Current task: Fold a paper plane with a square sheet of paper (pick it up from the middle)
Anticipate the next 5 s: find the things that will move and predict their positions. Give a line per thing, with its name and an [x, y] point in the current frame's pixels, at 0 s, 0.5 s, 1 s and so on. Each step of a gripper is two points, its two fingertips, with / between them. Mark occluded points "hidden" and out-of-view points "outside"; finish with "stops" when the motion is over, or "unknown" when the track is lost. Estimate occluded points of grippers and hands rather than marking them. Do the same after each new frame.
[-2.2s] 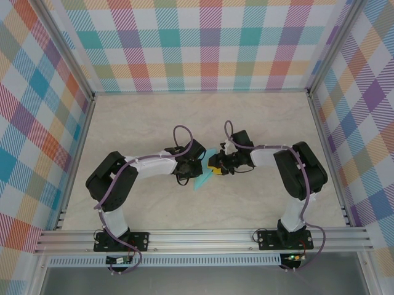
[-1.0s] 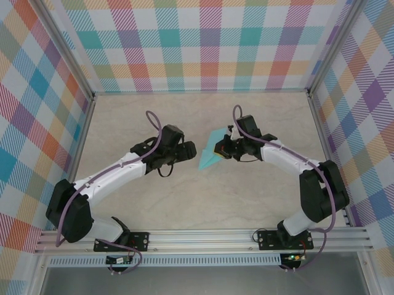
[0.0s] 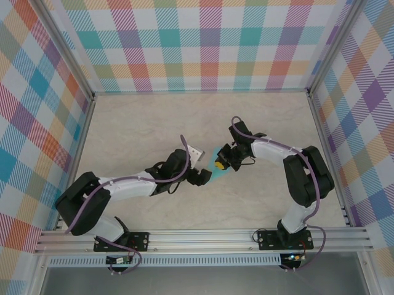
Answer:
robot's left gripper: [194, 162]/[209, 172] [202, 166]/[211, 176] [204, 168]/[208, 172] [207, 173]/[208, 174] [207, 174]/[208, 175] [209, 177]/[210, 177] [209, 177]/[209, 177] [210, 178]/[210, 178] [210, 180]/[210, 180] [209, 179]/[210, 179] [199, 173]/[204, 172]
robot's right gripper: [216, 166]/[216, 166] [214, 164]/[215, 165] [214, 164]/[217, 168] [215, 164]/[220, 169] [217, 154]/[226, 162] [216, 162]/[224, 168] [216, 166]/[222, 171] stops

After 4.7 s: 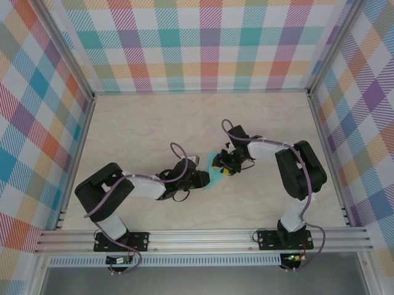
robot's left gripper: [204, 178]/[209, 178] [202, 172]/[205, 172] [209, 174]/[210, 174] [210, 176]/[210, 176] [209, 176]/[209, 176] [208, 169]/[208, 169] [210, 169]/[210, 169] [210, 173]/[210, 173] [209, 173]/[209, 173] [209, 174]/[209, 174] [208, 169]/[208, 169]

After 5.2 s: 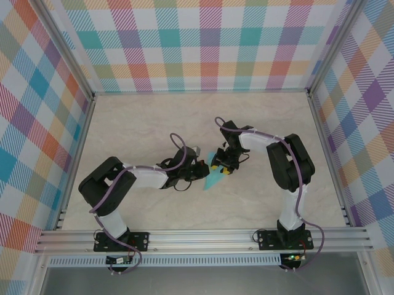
robot's right gripper: [215, 171]/[222, 175] [215, 172]/[222, 175] [215, 172]/[222, 175] [216, 172]/[222, 175] [217, 172]/[222, 175] [217, 172]/[222, 175] [214, 164]/[220, 166] [212, 167]/[212, 167] [212, 171]/[212, 171] stops

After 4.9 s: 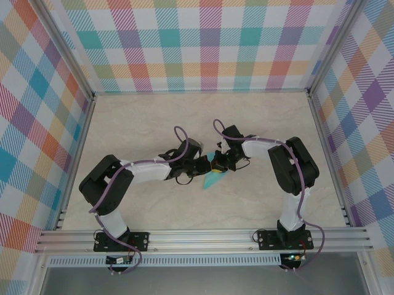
robot's left gripper: [210, 168]/[210, 168] [209, 169]/[209, 169] [207, 172]/[207, 172] [207, 173]/[207, 173] [207, 174]/[207, 174] [207, 174]/[207, 174] [207, 174]/[207, 174] [207, 175]/[207, 175] [207, 174]/[207, 174] [205, 175]/[205, 175] [204, 177]/[204, 177]
robot's right gripper: [212, 171]/[212, 171] [211, 170]/[211, 170] [211, 170]/[211, 170] [211, 170]/[211, 170] [212, 170]/[212, 170] [223, 158]/[223, 158] [214, 160]/[214, 160] [219, 156]/[219, 156] [230, 143]/[230, 143] [214, 159]/[214, 159] [213, 165]/[213, 165]

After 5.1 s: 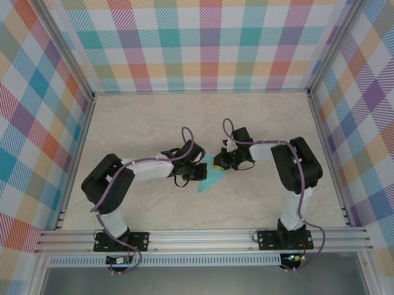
robot's left gripper: [204, 176]/[204, 176] [208, 180]/[208, 179] [205, 182]/[206, 181] [204, 183]/[205, 183] [204, 183]/[204, 183] [204, 183]/[204, 183] [202, 187]/[202, 187] [201, 188]/[201, 188] [200, 189]/[200, 189] [199, 191]/[199, 191] [196, 195]/[196, 195]

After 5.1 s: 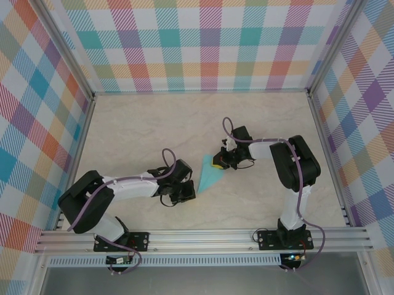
robot's left gripper: [193, 198]/[193, 198] [202, 184]/[202, 184] [200, 188]/[200, 188] stops
robot's right gripper: [212, 166]/[212, 166] [212, 165]/[212, 165] [212, 165]/[212, 165] [209, 163]/[209, 163] [203, 179]/[203, 179] [203, 183]/[203, 183] [204, 181]/[204, 181] [214, 165]/[214, 165] [223, 150]/[223, 150] [209, 174]/[209, 174] [203, 179]/[203, 179]

